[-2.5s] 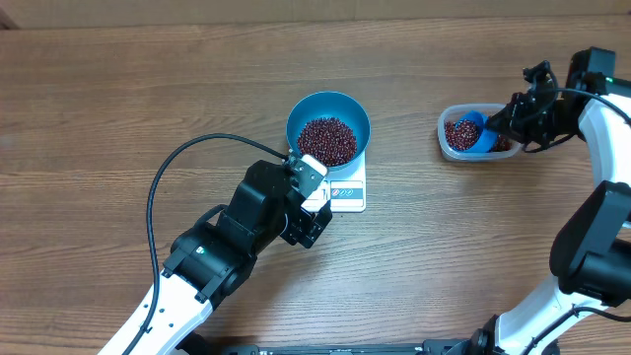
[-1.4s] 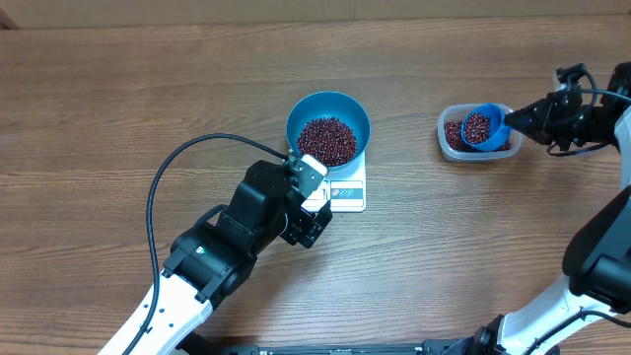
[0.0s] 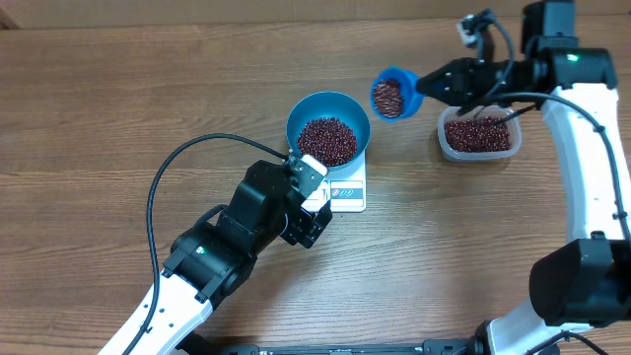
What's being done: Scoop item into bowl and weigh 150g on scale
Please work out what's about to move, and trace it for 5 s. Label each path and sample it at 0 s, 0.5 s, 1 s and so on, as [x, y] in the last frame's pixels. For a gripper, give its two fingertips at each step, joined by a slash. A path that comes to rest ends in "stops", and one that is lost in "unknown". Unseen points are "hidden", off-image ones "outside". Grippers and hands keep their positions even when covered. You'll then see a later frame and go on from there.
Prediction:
blue measuring scoop: [398, 93] [374, 99] [350, 105] stops
robot's right gripper: [415, 88]/[415, 88] [366, 98]/[366, 98] [353, 102]/[353, 102] [358, 99]/[358, 99] [358, 98]/[358, 98] [358, 98]/[358, 98] [360, 97]/[360, 97] [359, 98]/[359, 98] stops

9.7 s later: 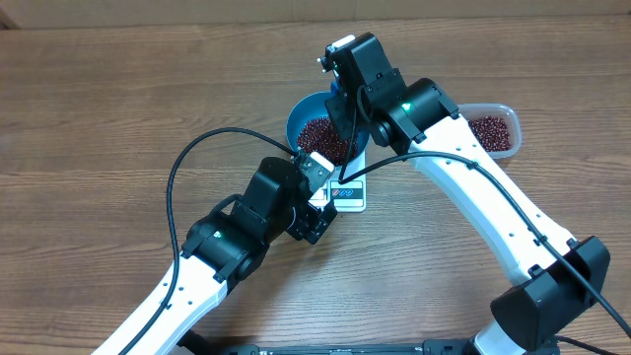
blue measuring scoop: [346, 101] [351, 100] [367, 95] [402, 91] [463, 99] [472, 89] [470, 85] [486, 94] [501, 104] hidden [490, 99]
robot's right gripper: [348, 101]/[348, 101] [344, 104]/[344, 104] [379, 87]/[379, 87] [413, 77]/[413, 77] [482, 94]/[482, 94] [497, 92]/[497, 92] [433, 65]/[433, 65] [439, 76]/[439, 76] [497, 93]/[497, 93] [511, 94]/[511, 94] [502, 89]/[502, 89]

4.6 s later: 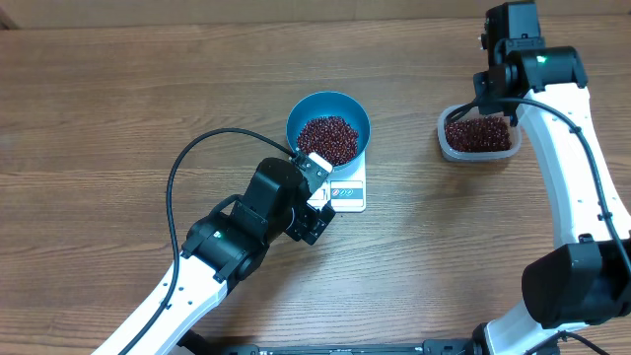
blue measuring scoop: hidden [490, 99] [428, 88] [378, 89] [354, 108] [346, 119] [339, 121] [336, 124] [330, 128] [322, 138] [320, 142]
robot's right gripper: [510, 93]/[510, 93] [483, 82]/[483, 82] [411, 70]/[411, 70] [384, 87]/[384, 87] [366, 103]/[366, 103] [345, 118]/[345, 118] [339, 113]/[339, 113] [339, 118]/[339, 118] [334, 130]/[334, 130] [325, 139]/[325, 139] [322, 141]/[322, 141]

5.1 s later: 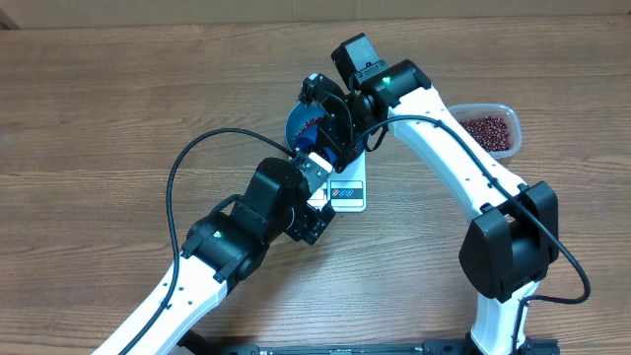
blue measuring scoop: [319, 142] [324, 141] [327, 138] [330, 134] [336, 130] [342, 125] [344, 123] stops
robot's right gripper: [323, 140]/[323, 140] [333, 130]/[333, 130] [333, 127]/[333, 127] [340, 122]/[340, 122] [343, 117]/[343, 117] [355, 114]/[355, 114] [347, 116]/[347, 116] [348, 113]/[348, 113] [349, 112]/[349, 112] [350, 111]/[350, 111] [340, 115]/[340, 115]

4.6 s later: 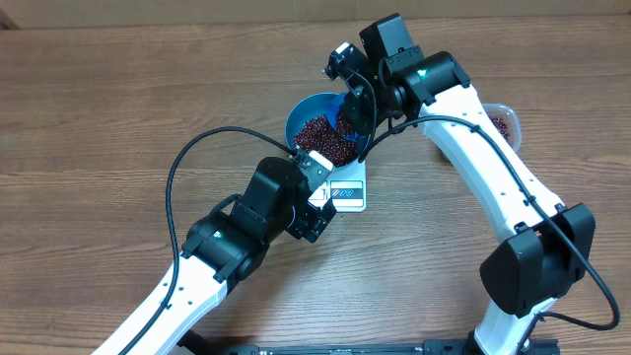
blue measuring scoop: [347, 117] [342, 118] [337, 120] [335, 120] [343, 115] [357, 104] [388, 93] [437, 89] [504, 103] [471, 91] [438, 79]
robot's right gripper: [349, 111]/[349, 111] [341, 115]/[341, 115] [338, 116]/[338, 116] [342, 113]/[342, 113] [347, 108]/[347, 108] [378, 90]/[378, 90] [378, 91]/[378, 91] [462, 80]/[462, 80] [511, 95]/[511, 95] [517, 97]/[517, 97] [500, 87]/[500, 87]

